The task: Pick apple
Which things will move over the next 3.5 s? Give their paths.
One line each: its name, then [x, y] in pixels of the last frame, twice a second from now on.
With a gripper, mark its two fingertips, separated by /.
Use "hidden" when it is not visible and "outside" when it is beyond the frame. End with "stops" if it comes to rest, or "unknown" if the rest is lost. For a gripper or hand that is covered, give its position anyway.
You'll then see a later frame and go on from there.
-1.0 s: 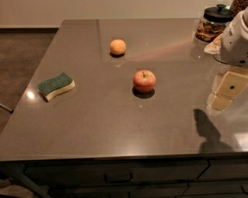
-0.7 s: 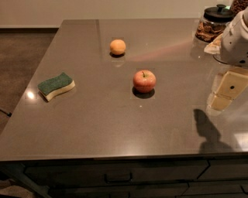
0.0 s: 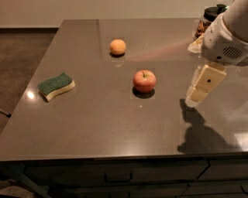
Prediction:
red apple: [145, 81] [145, 81] [145, 81] [144, 82] [143, 83] [142, 79] [140, 69] [139, 63]
robot gripper: [191, 104]/[189, 49] [170, 101]/[174, 53] [152, 102]/[162, 59] [145, 99]/[154, 64] [139, 96]/[146, 69] [134, 90]/[141, 68] [133, 79]/[140, 57] [133, 73]/[139, 50]

